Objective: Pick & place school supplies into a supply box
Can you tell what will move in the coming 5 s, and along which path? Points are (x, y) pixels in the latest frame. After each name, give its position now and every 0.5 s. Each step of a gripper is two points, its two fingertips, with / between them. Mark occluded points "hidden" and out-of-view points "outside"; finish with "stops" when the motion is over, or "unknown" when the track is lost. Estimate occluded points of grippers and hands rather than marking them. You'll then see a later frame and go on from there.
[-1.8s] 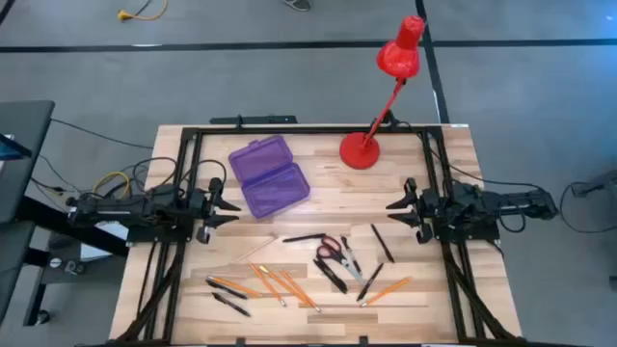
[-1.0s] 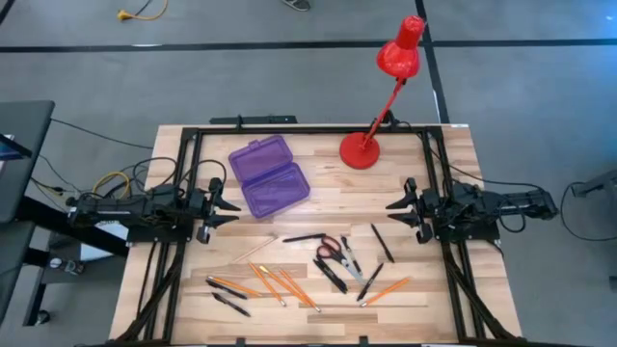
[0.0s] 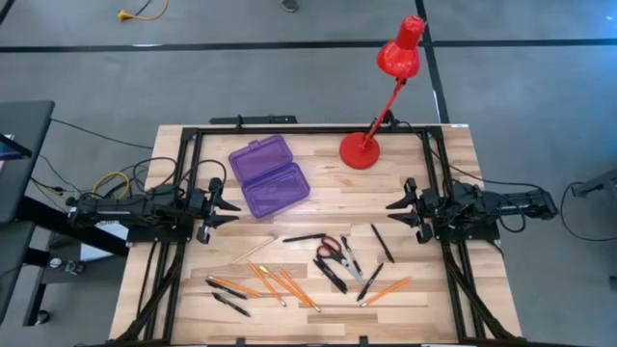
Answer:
robot's left gripper: (241, 211)/(239, 217) (241, 211)/(239, 217) (240, 204)/(239, 209) (239, 201)/(238, 205) (239, 192)/(238, 197) (243, 197)/(243, 201) (229, 189)/(228, 195) (234, 188)/(235, 194) (228, 181)/(229, 188) (251, 194)/(252, 201) (263, 207)/(263, 214)
robot's right gripper: (387, 216)/(386, 209) (387, 216)/(386, 209) (387, 216)/(386, 209) (387, 211)/(386, 204) (390, 210)/(387, 205) (409, 206)/(404, 199) (404, 210)/(400, 203) (411, 193)/(409, 185) (395, 189)/(394, 181) (357, 190)/(357, 182) (342, 200)/(343, 193)

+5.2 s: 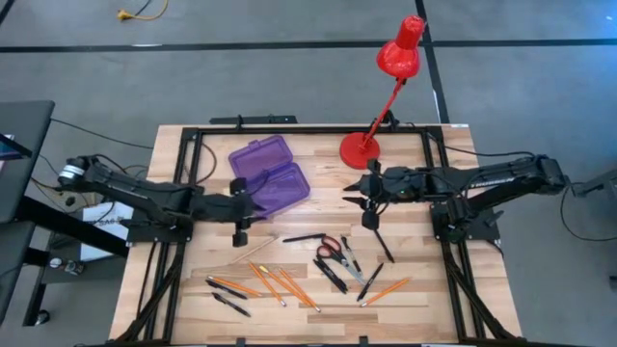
light wooden pencil: (255, 250) (255, 250) (255, 250) (255, 250) (255, 250) (255, 250) (254, 247) (253, 244) (270, 210) (278, 190) (277, 191)
robot's left gripper: (267, 211)/(267, 217) (257, 241)/(258, 247) (250, 241)/(253, 251) (254, 245)/(255, 253) (251, 244)/(253, 251) (250, 246)/(250, 246) (246, 246)/(246, 246) (256, 237)/(256, 237) (272, 196)/(272, 196) (278, 184)/(278, 184) (275, 182)/(278, 188)

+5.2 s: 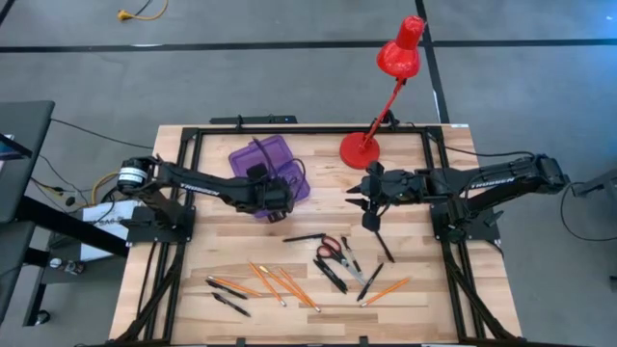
slim black pen: (383, 243) hidden (383, 243) (383, 243) (383, 243) (383, 243) (383, 243) (378, 239) (363, 225) (346, 205) (325, 188)
robot's left gripper: (274, 185)/(278, 192) (274, 209)/(276, 216) (272, 221)/(275, 228) (272, 218)/(275, 225) (271, 218)/(274, 225) (271, 218)/(274, 225) (271, 219)/(274, 226) (271, 219)/(274, 226) (269, 215)/(272, 222) (256, 210)/(261, 216) (244, 210)/(249, 216)
robot's right gripper: (346, 200)/(347, 193) (359, 215)/(362, 208) (382, 239)/(387, 234) (378, 244)/(388, 234) (378, 242)/(386, 234) (379, 246)/(385, 239) (380, 249)/(383, 245) (371, 244)/(371, 243) (358, 224)/(358, 224) (339, 205)/(339, 205) (319, 184)/(319, 184)

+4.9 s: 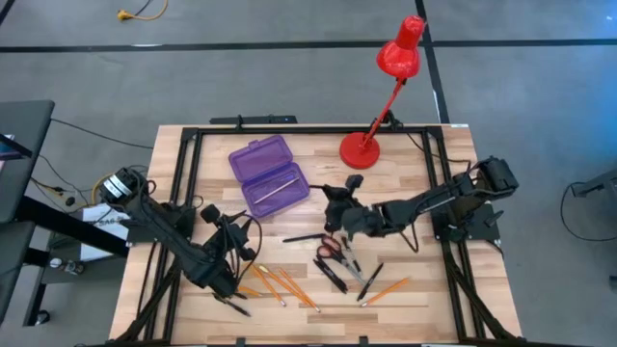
slim black pen: (332, 189) (300, 187) (285, 187) (284, 183) (279, 192) stops
robot's left gripper: (246, 210)/(251, 216) (238, 208)/(244, 214) (234, 210)/(239, 215) (234, 210)/(239, 216) (234, 212)/(239, 217) (246, 231)/(248, 238) (255, 259)/(254, 266) (275, 284)/(272, 291) (273, 286)/(269, 292) (271, 283)/(267, 289) (267, 280)/(267, 280)
robot's right gripper: (323, 188)/(323, 188) (293, 183)/(293, 183) (276, 188)/(276, 188) (279, 189)/(279, 186) (283, 193)/(282, 185) (309, 208)/(308, 198) (334, 210)/(333, 201) (344, 207)/(344, 197) (345, 207)/(345, 197) stops

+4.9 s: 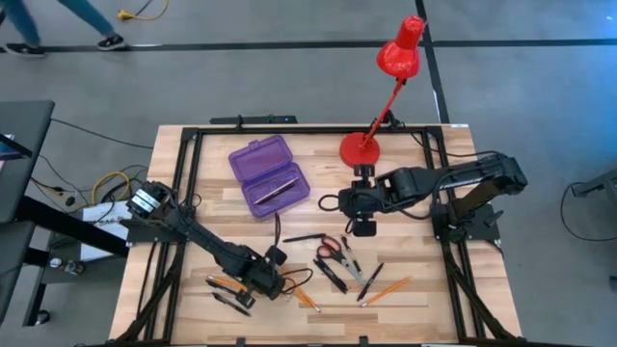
orange pencil: (269, 281) (273, 277) (255, 251) (248, 249) (258, 240) (276, 207) (280, 193) stops
orange pencil with yellow eraser cap: (285, 286) (288, 282) hidden hidden (278, 244) (281, 242) (281, 241) (281, 241) (281, 241) (281, 241) (277, 246)
orange pencil: (300, 290) (305, 285) (317, 267) stops
robot's left gripper: (268, 281)/(267, 282) (264, 275)/(263, 275) (249, 247)/(249, 248) (247, 247)/(247, 247) (259, 228)/(259, 228) (276, 194)/(276, 194) (281, 185)/(281, 187) (277, 186)/(278, 193) (279, 213)/(279, 221) (253, 240)/(255, 248) (237, 249)/(240, 258)
robot's right gripper: (349, 205)/(348, 196) (351, 205)/(351, 196) (352, 203)/(352, 194) (351, 198)/(352, 189) (351, 191)/(352, 182) (351, 191)/(352, 182) (352, 191)/(354, 182) (352, 192)/(354, 183) (329, 216)/(328, 207) (314, 238)/(312, 230) (303, 246)/(301, 238)

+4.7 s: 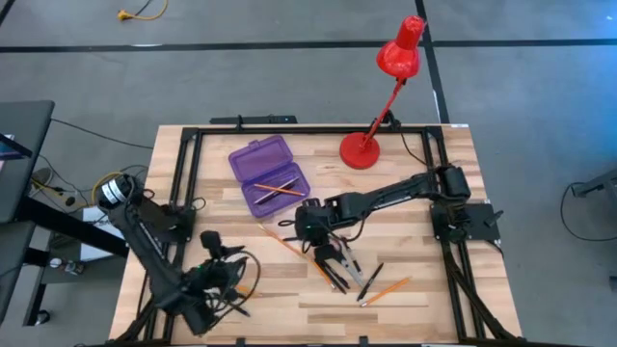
orange pencil with yellow eraser cap: (281, 241) (274, 249) (267, 257) (269, 255) (271, 253) stops
black pen: (304, 237) (306, 237) (308, 237) (308, 229) (308, 221) (305, 212) (300, 207) stops
robot's right gripper: (307, 241)/(305, 233) (305, 246)/(304, 239) (311, 237)/(310, 231) (314, 231)/(314, 230) (314, 220)/(314, 220) (309, 212)/(309, 212) (298, 210)/(298, 210) (310, 218)/(309, 216) (311, 209)/(310, 202) stops

